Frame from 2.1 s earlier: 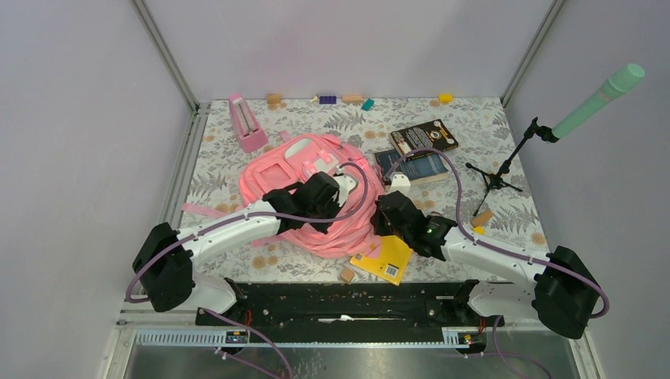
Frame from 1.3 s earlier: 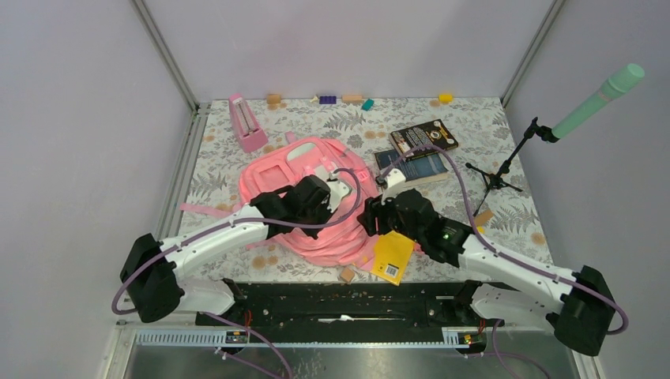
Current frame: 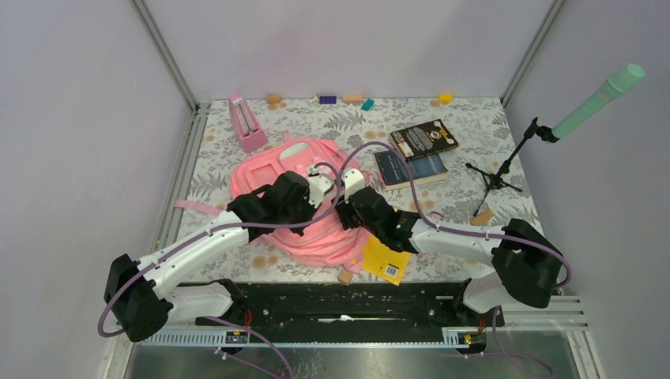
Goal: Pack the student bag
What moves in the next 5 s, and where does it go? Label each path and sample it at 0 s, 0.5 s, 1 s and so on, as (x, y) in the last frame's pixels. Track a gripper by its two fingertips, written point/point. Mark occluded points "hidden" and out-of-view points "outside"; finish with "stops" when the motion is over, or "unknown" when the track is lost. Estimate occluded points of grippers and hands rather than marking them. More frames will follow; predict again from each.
robot's left gripper: (309, 221)/(310, 222) (308, 219)/(309, 220) (307, 218)/(308, 219) (307, 218)/(308, 219) (306, 214)/(307, 214) (305, 211)/(306, 211) (301, 209)/(302, 210) (313, 194)/(331, 209) (319, 195)/(337, 211) (318, 199)/(332, 212) (326, 207)/(326, 208)
robot's right gripper: (336, 211)/(349, 202) (321, 223)/(328, 216) (323, 226)/(336, 214) (317, 224)/(331, 211) (321, 211)/(321, 211) (338, 200)/(338, 200) (347, 195)/(347, 195) (343, 204)/(343, 204) stops

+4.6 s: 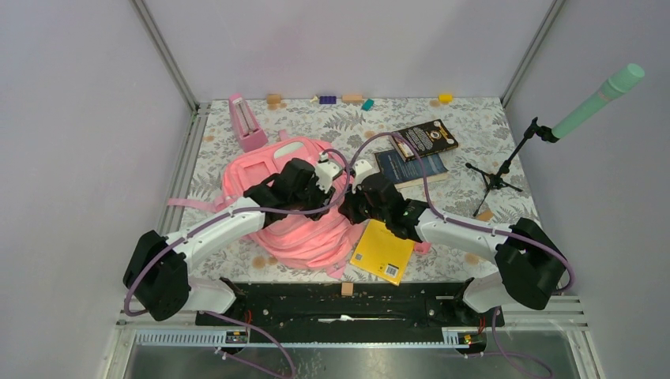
pink backpack: (293, 202) (293, 206) (292, 211) (291, 215) (290, 216) (287, 217) (283, 218) (282, 220) (282, 220) (289, 218) (302, 214)
robot's left gripper: (322, 204)/(328, 210) (324, 208)/(325, 209) (320, 214)/(321, 215) (314, 218)/(315, 219) (313, 217)/(314, 218) (308, 218)/(308, 219) (306, 217)/(307, 218) (299, 219)/(300, 220) stops
robot's right gripper: (340, 209)/(340, 209) (341, 207)/(341, 207) (343, 208)/(343, 208) (341, 211)/(341, 211) (342, 208)/(342, 208) (335, 206)/(335, 206) (333, 203)/(335, 202) (359, 186)/(379, 182) (340, 187)/(357, 191) (337, 190)/(337, 190) (360, 190)/(360, 190)

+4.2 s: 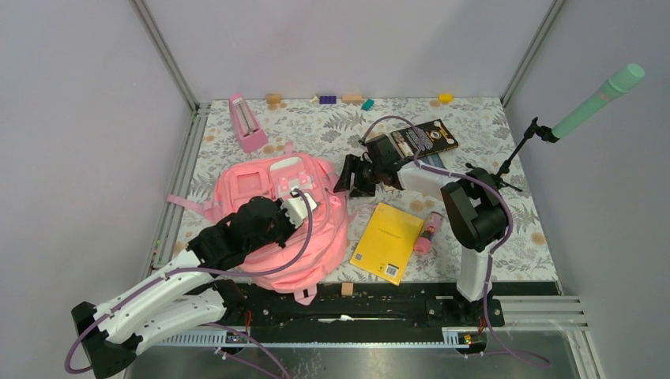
pink backpack: (282, 220) (294, 216) (307, 212) (309, 210) (296, 212) (291, 213) (290, 213) (290, 213) (291, 213) (295, 213) (302, 213)
robot's right gripper: (334, 191)/(349, 195) (340, 191)/(340, 191) (368, 199)/(368, 199) (373, 218)/(388, 218) (357, 219)/(373, 209) (338, 203)/(350, 193) (334, 206)/(341, 194) (334, 204)/(335, 204) (338, 201)/(338, 201) (344, 199)/(344, 199) (347, 203)/(347, 203)

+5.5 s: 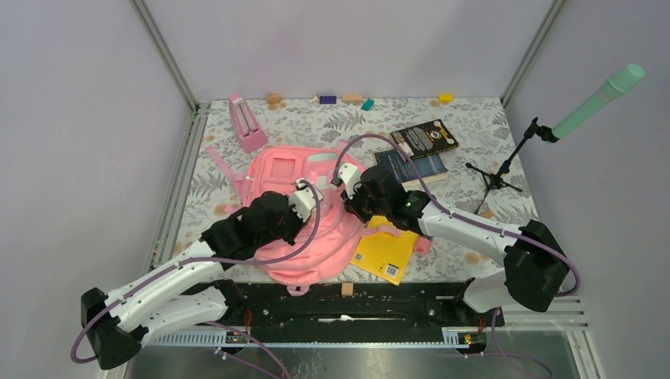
pink backpack: (306, 213) (309, 211) (316, 206) (321, 200) stops
robot's left gripper: (306, 220)/(307, 221) (317, 213)/(318, 214) (327, 205)/(329, 206) (339, 200)/(340, 201) (341, 199)/(344, 200) (319, 180)/(343, 193) (284, 197)/(309, 215) (290, 205)/(305, 217) (306, 216)/(308, 217) stops
robot's right gripper: (347, 208)/(347, 208) (353, 207)/(353, 207) (359, 208)/(359, 208) (366, 205)/(366, 205) (366, 208)/(366, 208) (356, 216)/(356, 216) (363, 210)/(363, 210) (365, 208)/(365, 208) (367, 209)/(367, 209) (363, 216)/(363, 216) (347, 230)/(347, 230)

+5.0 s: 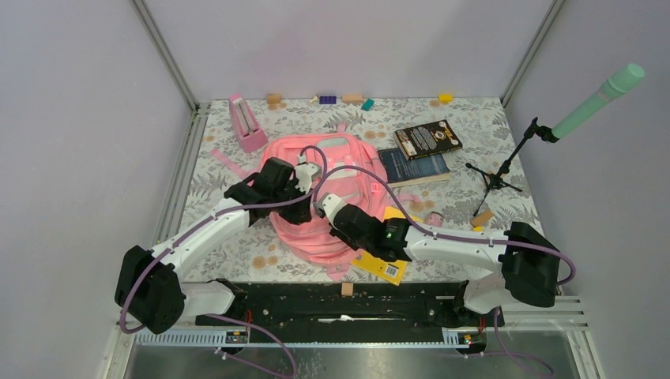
robot's right gripper: (346, 230)/(346, 230) (327, 233)/(327, 233) (311, 236)/(311, 236) (304, 238)/(305, 237) (301, 242)/(311, 225) (338, 220)/(356, 205) (412, 216)/(437, 219) (422, 232)/(444, 241) (422, 235)/(442, 243) (425, 239)/(438, 244) (424, 235)/(437, 240)

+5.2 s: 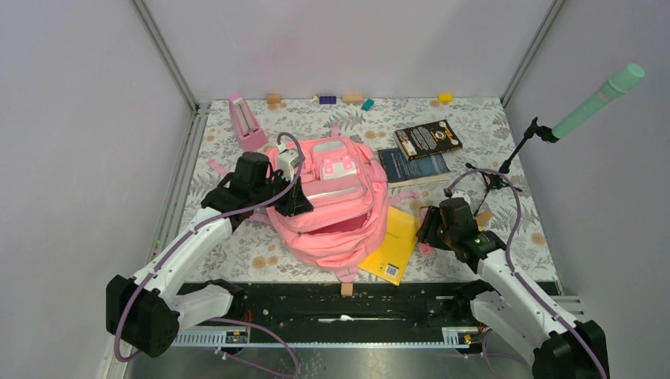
pink backpack: (328, 202) (328, 202) (327, 202) (327, 202) (318, 199) (309, 196) stops
pink pencil tube: (425, 230) (400, 229) (385, 231) (370, 232) hidden hidden hidden hidden hidden hidden hidden
robot's right gripper: (417, 234)/(430, 237) (392, 235)/(402, 237) (374, 245)/(384, 246) (362, 237)/(372, 238) (353, 218)/(365, 219) (346, 213)/(357, 212) (341, 213)/(356, 210) (349, 212)/(364, 208) (329, 230)/(344, 225) (291, 249)/(302, 245) (294, 245)/(309, 240)

